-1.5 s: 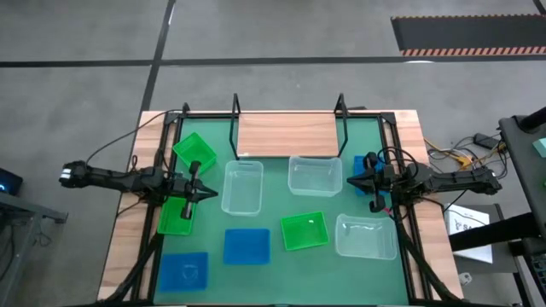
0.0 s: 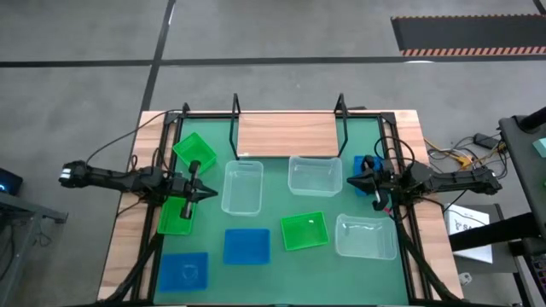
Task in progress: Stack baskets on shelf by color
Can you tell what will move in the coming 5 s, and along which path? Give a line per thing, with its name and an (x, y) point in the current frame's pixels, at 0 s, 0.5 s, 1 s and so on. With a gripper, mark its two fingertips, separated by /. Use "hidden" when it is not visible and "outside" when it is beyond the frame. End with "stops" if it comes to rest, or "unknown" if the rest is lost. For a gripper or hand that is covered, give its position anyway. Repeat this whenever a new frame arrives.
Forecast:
robot's left gripper: (219, 195)/(219, 195) (220, 196)/(220, 196) (219, 193)/(219, 193) (212, 174)/(212, 174) (218, 176)/(218, 176) (250, 182)/(250, 182) (261, 201)/(261, 201) (248, 212)/(248, 213) (247, 207)/(246, 217) (251, 207)/(251, 217) (250, 212)/(250, 214)
robot's right gripper: (346, 182)/(346, 182) (351, 175)/(351, 175) (353, 173)/(353, 173) (354, 172)/(354, 172) (361, 166)/(361, 166) (361, 167)/(361, 167) (352, 172)/(352, 172) (350, 175)/(350, 175) (347, 178)/(347, 178) stops

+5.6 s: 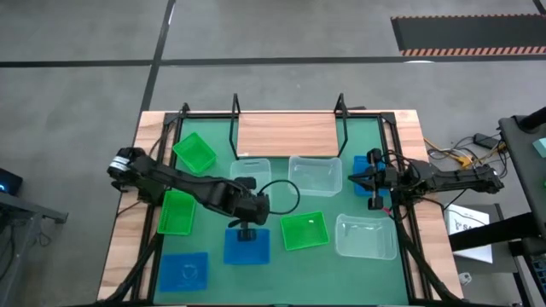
clear plastic basket: (251, 185) (288, 159) (274, 117) (265, 125) (258, 129) (256, 129) stops
robot's left gripper: (259, 211)/(259, 211) (288, 181)/(288, 181) (285, 139)/(285, 139) (273, 146)/(273, 146) (264, 146)/(264, 146) (264, 147)/(264, 147) (263, 147)/(263, 147) (266, 141)/(266, 147) (285, 143)/(285, 146) (278, 142)/(278, 142) (280, 144)/(280, 145)

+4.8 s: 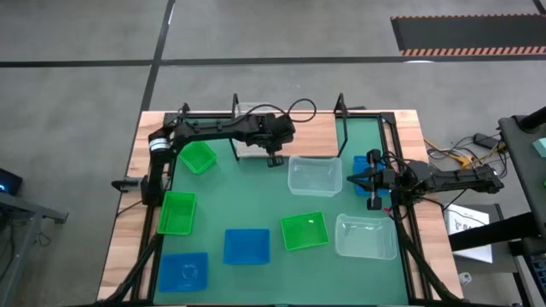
green plastic basket: (305, 231) (305, 231) (305, 231) (305, 231) (305, 231) (305, 231) (305, 231) (305, 231) (304, 227) (293, 222) (283, 188)
robot's left gripper: (277, 143)/(277, 143) (294, 168)/(295, 169) (283, 195)/(283, 196) (267, 184)/(267, 185) (264, 180)/(264, 181) (261, 180)/(261, 181) (261, 180)/(261, 181) (261, 181)/(261, 182) (261, 181)/(261, 182) (259, 175)/(259, 176) (242, 170)/(242, 171)
robot's right gripper: (345, 180)/(345, 180) (344, 180)/(344, 180) (341, 181)/(341, 181) (324, 196)/(324, 195) (322, 217)/(317, 211) (327, 226)/(321, 221) (328, 227)/(321, 224) (327, 228)/(321, 226) (324, 229)/(321, 228) (313, 231)/(313, 231) (293, 214)/(293, 214)

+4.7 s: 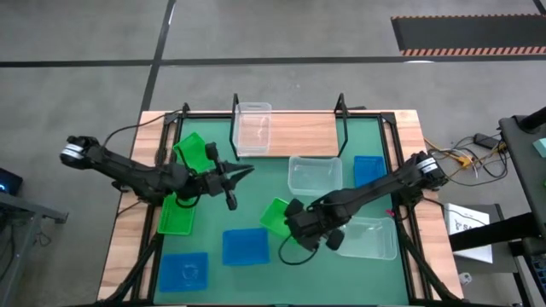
green plastic basket: (286, 222) (281, 165) (296, 125) (292, 130) (287, 131) stops
robot's left gripper: (252, 166)/(253, 167) (235, 168)/(236, 169) (234, 168)/(234, 169) (232, 167)/(232, 168) (232, 167)/(232, 168) (232, 167)/(232, 168) (232, 167)/(233, 168) (236, 179)/(237, 180) (255, 211)/(255, 212) (201, 220)/(201, 221) (189, 216)/(193, 218)
robot's right gripper: (304, 231)/(304, 231) (292, 186)/(292, 186) (296, 144)/(296, 144) (293, 145)/(293, 145) (288, 147)/(288, 147) (289, 147)/(290, 141) (289, 161)/(289, 155) (276, 196)/(275, 192) (289, 184)/(289, 181) (297, 184)/(296, 181) (297, 185)/(297, 182)

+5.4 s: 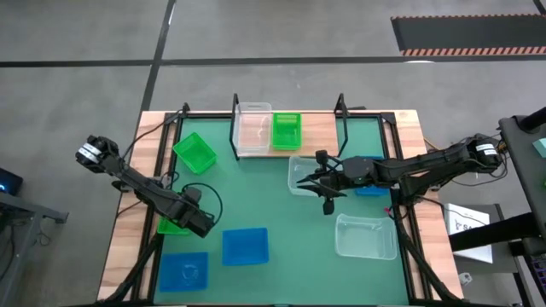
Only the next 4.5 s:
green plastic basket: (177, 213) (177, 213) (177, 213) (191, 211) (229, 219) (250, 222) (254, 219) (257, 213) (255, 208) (262, 190)
robot's left gripper: (185, 213)/(194, 217) (188, 214)/(196, 218) (189, 214)/(195, 217) (199, 216)/(200, 217) (228, 229)/(228, 229) (238, 231)/(238, 231) (239, 228)/(239, 228) (243, 220)/(243, 220) (245, 216)/(245, 220) (246, 196)/(245, 207)
robot's right gripper: (298, 185)/(297, 182) (298, 185)/(297, 182) (298, 185)/(297, 182) (299, 186)/(299, 184) (301, 203)/(297, 193) (282, 222)/(275, 212) (271, 226)/(262, 218) (269, 226)/(262, 220) (268, 225)/(268, 225) (276, 213)/(276, 213)

